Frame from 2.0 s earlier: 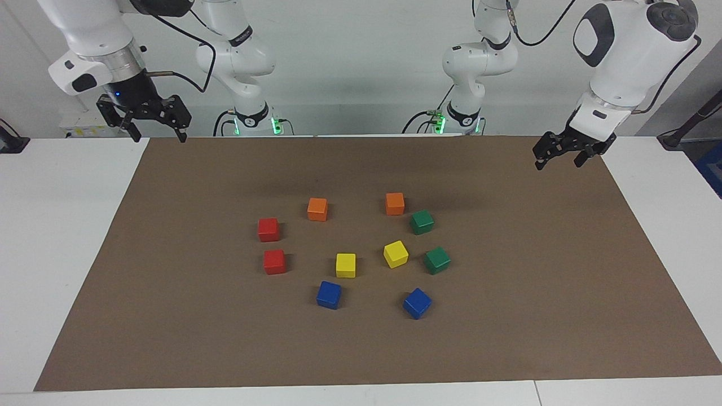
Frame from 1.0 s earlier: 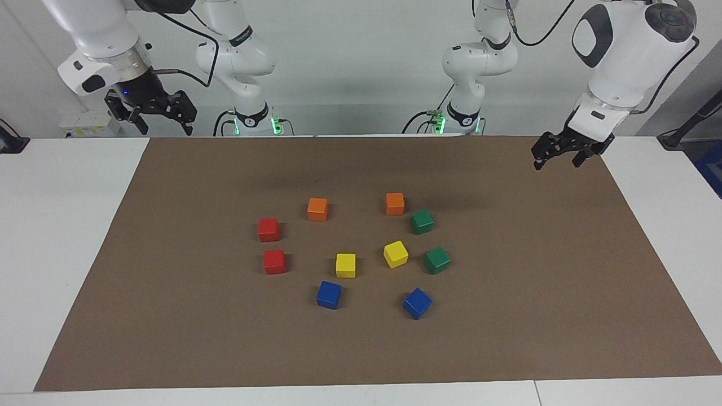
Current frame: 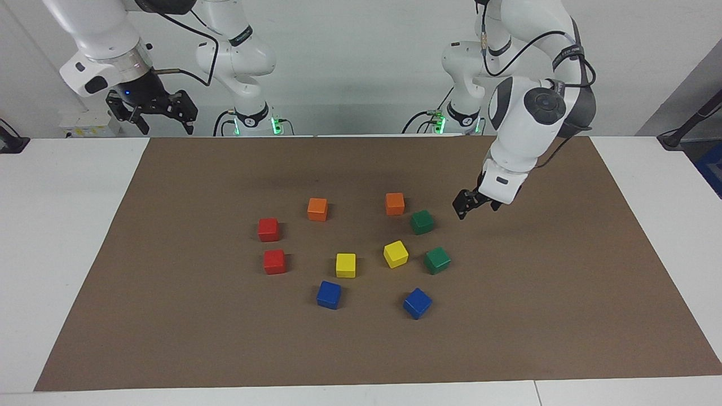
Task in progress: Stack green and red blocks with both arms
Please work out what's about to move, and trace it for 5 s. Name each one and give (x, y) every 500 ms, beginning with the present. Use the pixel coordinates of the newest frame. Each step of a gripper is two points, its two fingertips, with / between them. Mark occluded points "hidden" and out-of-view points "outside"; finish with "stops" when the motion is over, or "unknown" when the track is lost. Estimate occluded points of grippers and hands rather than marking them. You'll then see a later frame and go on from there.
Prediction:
green block: (438, 261) (438, 261) (438, 261) (438, 261) (438, 261) (438, 260) (443, 258) (484, 244) (539, 231) (536, 235) (530, 238)
robot's left gripper: (463, 217)/(493, 209) (431, 245)/(459, 234) (429, 259)/(454, 244) (434, 269)/(458, 254) (430, 269)/(454, 255) (427, 269)/(451, 255) (435, 264)/(450, 254) (484, 245)/(500, 239) (535, 232)/(553, 230) (530, 236)/(547, 235) (523, 241)/(540, 239)
robot's right gripper: (148, 131)/(189, 131) (148, 131)/(189, 131) (148, 131)/(189, 131) (164, 145)/(204, 145) (224, 185)/(260, 184) (234, 206)/(267, 207) (238, 215)/(270, 217) (251, 223)/(282, 222) stops

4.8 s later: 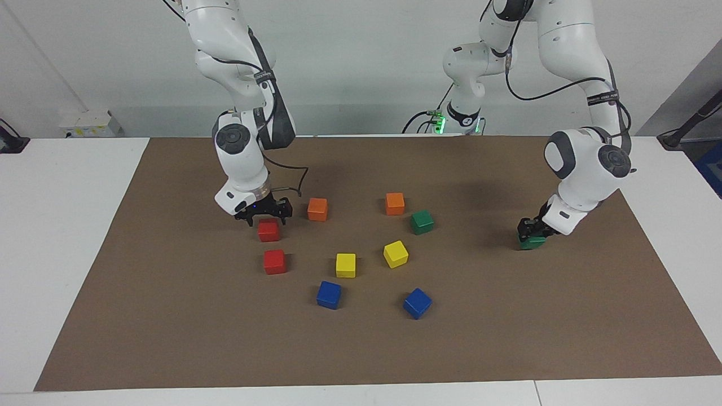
green block: (422, 222) (422, 222) (422, 222) (422, 222) (422, 222) (422, 222) (422, 222) (422, 222) (422, 222) (425, 221) (455, 212)
red block: (269, 230) (267, 230) (262, 230) (222, 237) (202, 249) (204, 254) stops
robot's left gripper: (523, 240)/(540, 239) (522, 241)/(539, 239) (520, 242)/(536, 240) (519, 238)/(547, 235) (476, 238)/(502, 229) (428, 230)/(454, 219) (418, 228)/(444, 218) (411, 224)/(437, 215) (409, 227)/(435, 218) (411, 227)/(428, 220) (445, 212)/(460, 205)
robot's right gripper: (252, 224)/(283, 223) (253, 230)/(283, 229) (257, 230)/(275, 229) (205, 236)/(225, 234) (194, 251)/(213, 248) (196, 255)/(215, 253) (192, 254)/(219, 251) (193, 236)/(230, 232) (242, 248)/(278, 245) (247, 262)/(282, 259) (256, 269)/(289, 269)

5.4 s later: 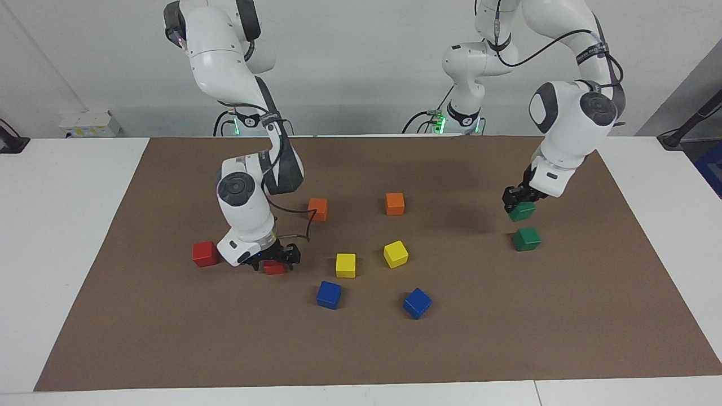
green block: (521, 210) (539, 219) (541, 227) stops
red block: (274, 262) (274, 262) (238, 258) (204, 255) (189, 252) (194, 247) stops
robot's left gripper: (508, 210)/(524, 206) (530, 219)/(546, 216) (530, 229)/(547, 226) (525, 232)/(543, 230) (529, 231)/(546, 228) (527, 231)/(544, 229) (526, 231)/(543, 228) (525, 231)/(542, 228) (524, 230)/(540, 228) (523, 230)/(542, 228) (519, 229)/(548, 226)
robot's right gripper: (258, 268)/(290, 268) (266, 268)/(286, 268) (237, 263)/(257, 261) (188, 261)/(209, 257) (183, 257)/(203, 254) (187, 252)/(207, 249) stops

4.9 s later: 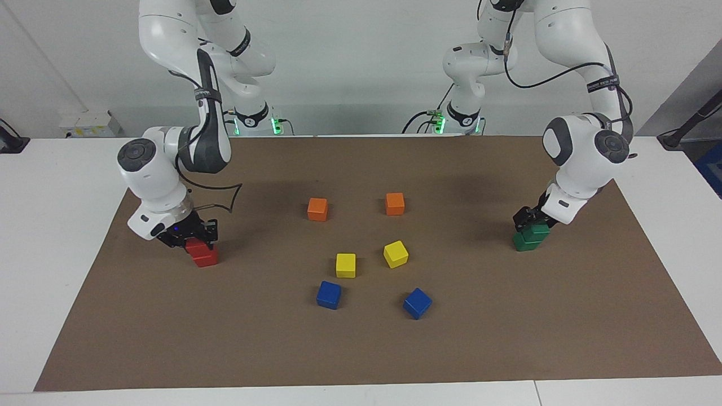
robot's left gripper: (519, 229)/(548, 226) (523, 227)/(552, 223) (541, 196)/(572, 192) (549, 166)/(582, 161) (548, 166)/(581, 162) (548, 168)/(582, 164) (547, 164)/(580, 159) (549, 163)/(582, 159) (550, 162)/(584, 158) (540, 159)/(576, 157) (533, 159)/(570, 158)
robot's right gripper: (190, 250)/(210, 247) (190, 250)/(210, 247) (190, 251)/(209, 248) (190, 251)/(210, 248) (190, 251)/(210, 248) (188, 251)/(211, 248) (181, 250)/(215, 246) (165, 228)/(203, 223) (144, 161)/(186, 159) (142, 136)/(185, 135) (139, 135)/(182, 135)

